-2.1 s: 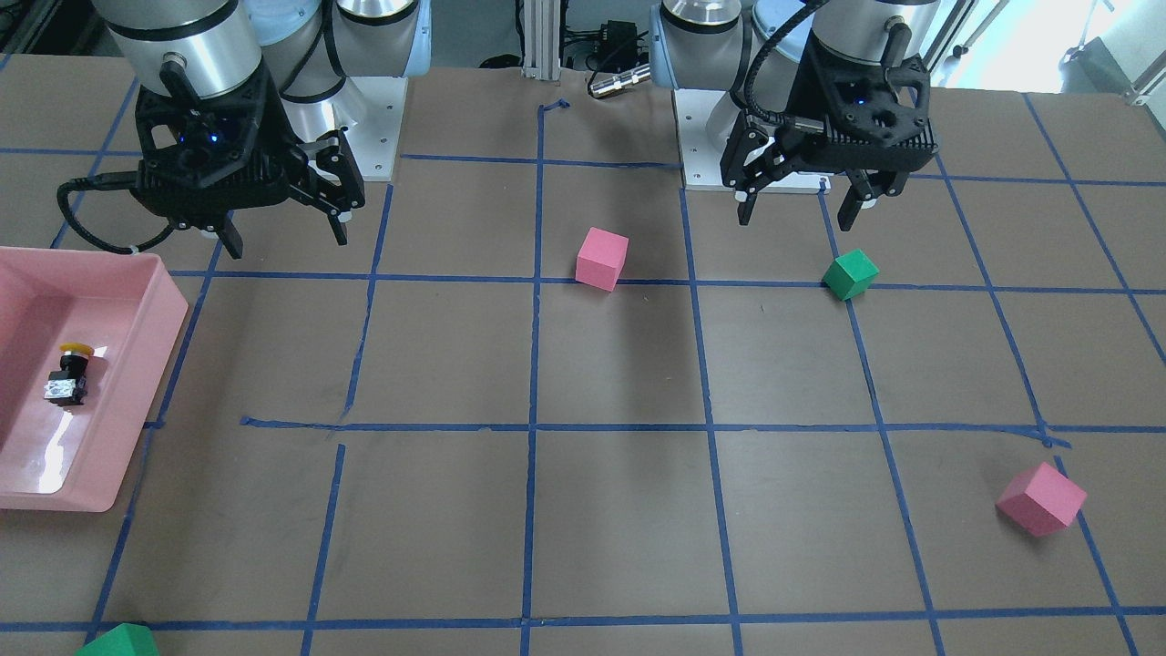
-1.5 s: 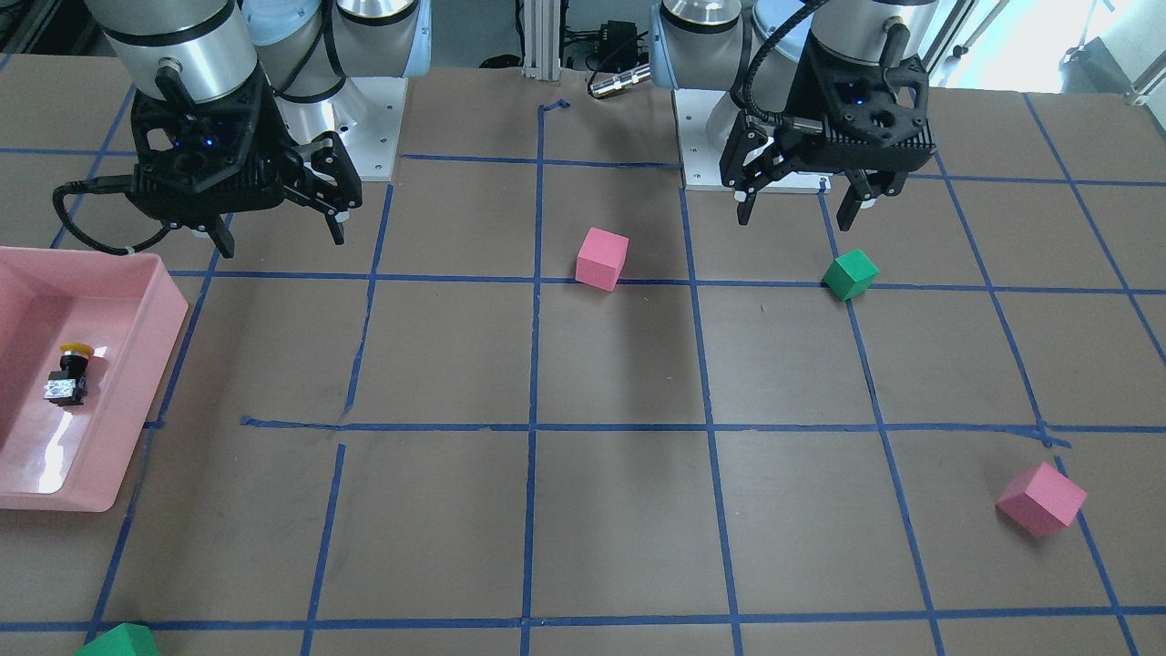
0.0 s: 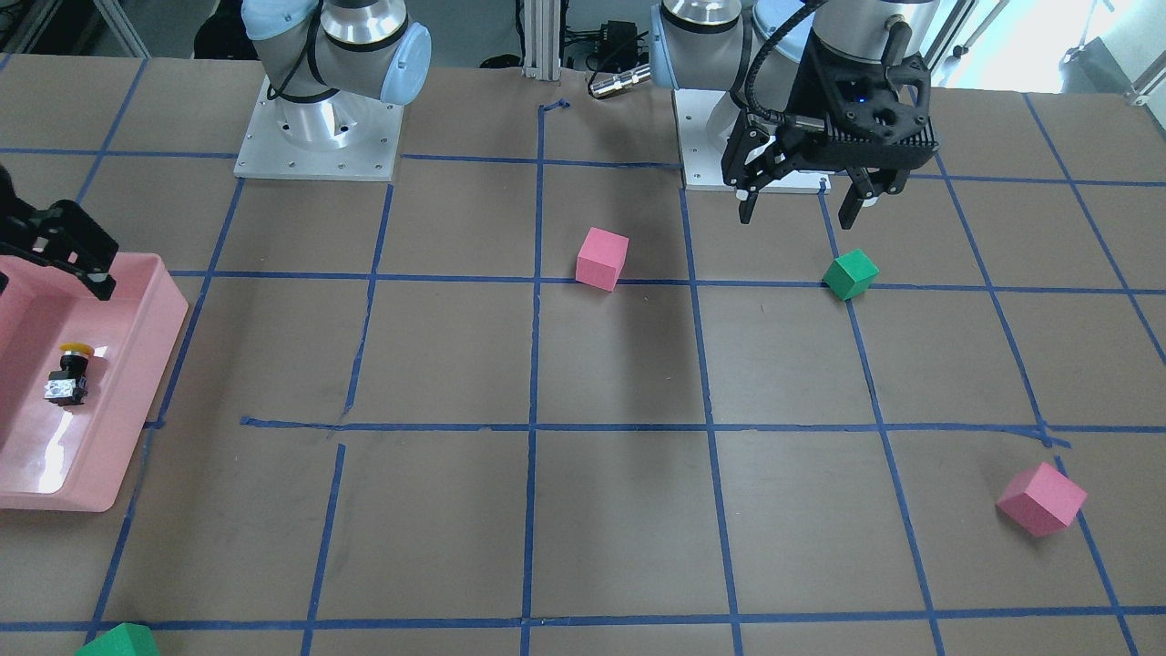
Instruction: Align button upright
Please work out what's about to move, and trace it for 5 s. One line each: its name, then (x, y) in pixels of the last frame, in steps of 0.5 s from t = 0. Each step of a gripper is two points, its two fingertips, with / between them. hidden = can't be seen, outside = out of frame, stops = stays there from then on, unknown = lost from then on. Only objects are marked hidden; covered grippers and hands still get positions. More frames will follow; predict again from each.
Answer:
robot's right gripper: (106, 293)/(7, 290) (20, 324)/outside outside outside (34, 383)/outside (58, 394)/outside (66, 399)/outside (72, 402)/outside stops

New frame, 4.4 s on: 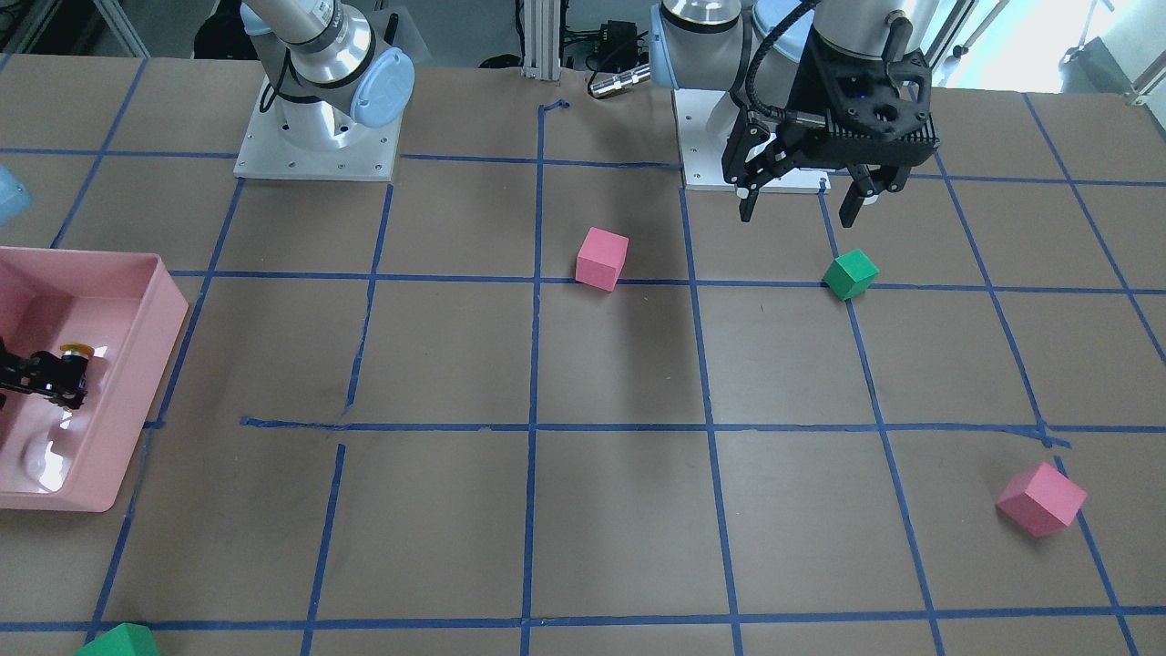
yellow-capped push button: (69, 374) (69, 374) (69, 374) (69, 374) (69, 374) (69, 374) (70, 373) (72, 372) (57, 367) (31, 360) (7, 354)
robot's right gripper: (76, 403)/(5, 405) (78, 402)/(6, 403) (84, 396)/(13, 398) (92, 393)/(22, 397) (98, 392)/(29, 396) (104, 388)/(36, 392) (104, 387)/(41, 391) (97, 389)/(59, 392) (89, 391)/(59, 392) (67, 387)/(36, 389) (21, 376)/outside

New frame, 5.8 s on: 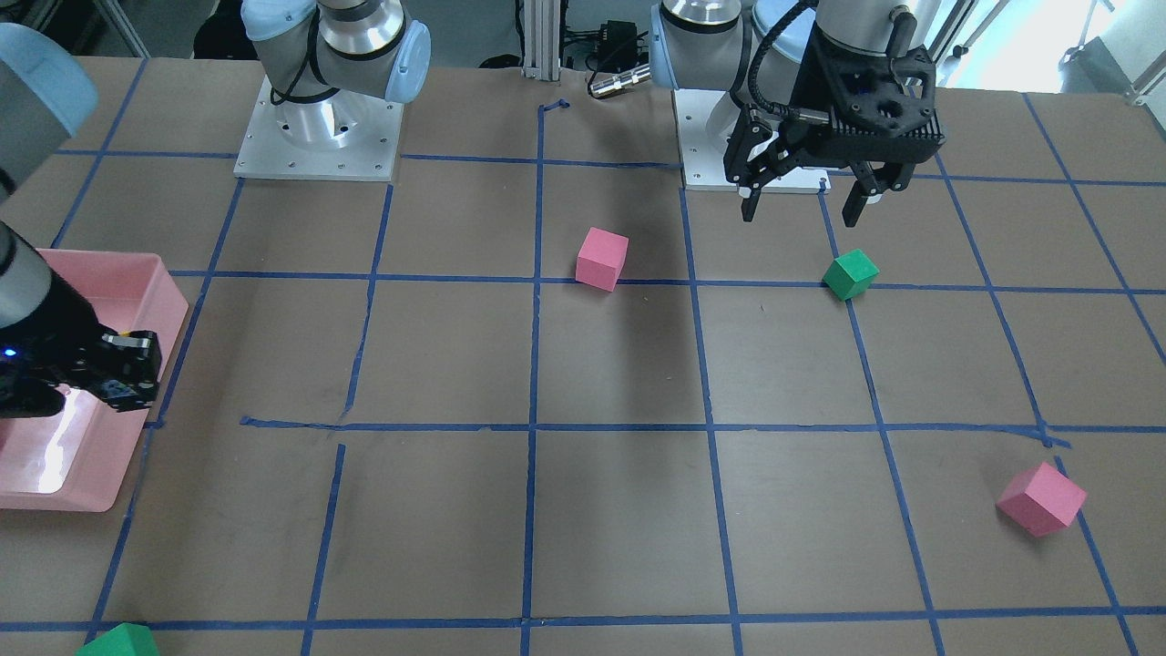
robot's left gripper: (847, 213)/(750, 214) (846, 212)/(750, 214) (846, 213)/(750, 214) (845, 213)/(749, 214) (843, 213)/(747, 214) (843, 213)/(748, 214) (845, 213)/(749, 214) (840, 214)/(745, 215) (853, 220)/(753, 221) (819, 235)/(725, 241) (716, 254)/(628, 261)
robot's right gripper: (147, 390)/(109, 392) (357, 416)/(322, 415) (504, 421)/(472, 421) (560, 420)/(531, 420) (566, 424)/(537, 424) (563, 418)/(531, 419) (576, 410)/(514, 412) (511, 393)/(435, 395) (352, 291)/(260, 290) (317, 219)/(216, 221) (308, 217)/(205, 219)

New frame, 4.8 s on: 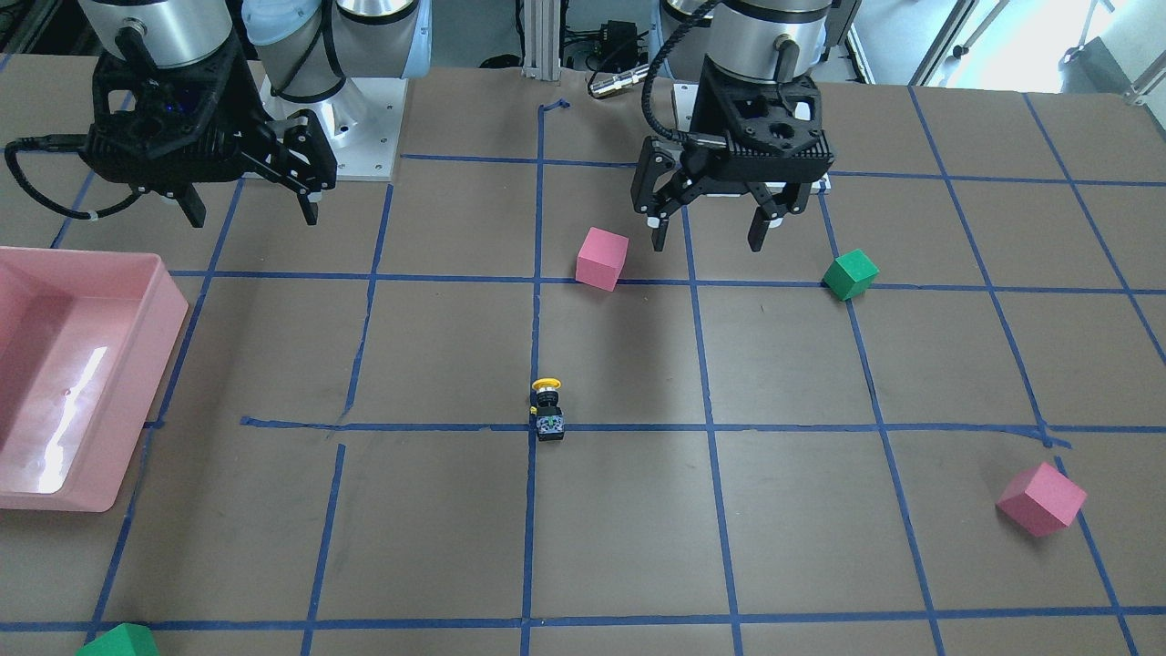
robot's left gripper: (750, 242)/(660, 250) (681, 281)/(598, 287) (641, 315)/(567, 325) (607, 338)/(538, 350) (595, 367)/(531, 380) (586, 375)/(528, 385) (570, 383)/(542, 386) (572, 395)/(547, 398) (585, 398)/(559, 405) (566, 377)/(546, 393) (544, 384)/(531, 404)

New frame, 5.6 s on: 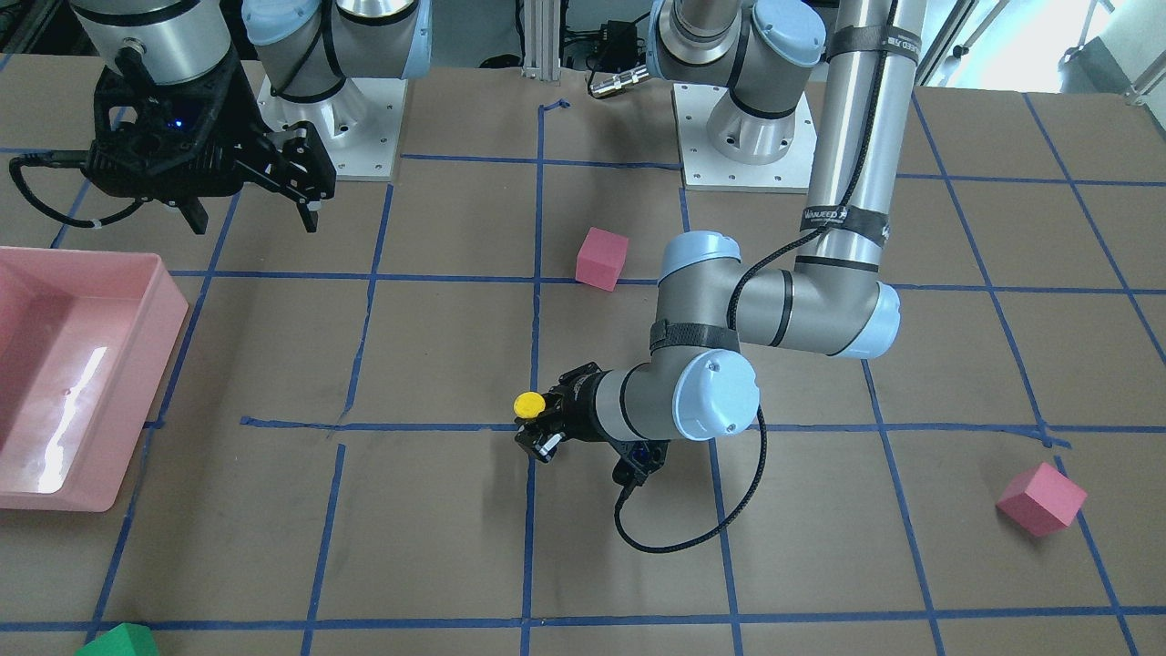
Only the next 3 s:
robot's left gripper: (543, 388)/(529, 410) (563, 377)/(526, 431) (595, 323)/(539, 369) (701, 197)/(615, 208) (793, 182)/(696, 181) (802, 199)/(705, 195) (808, 214)/(712, 213)

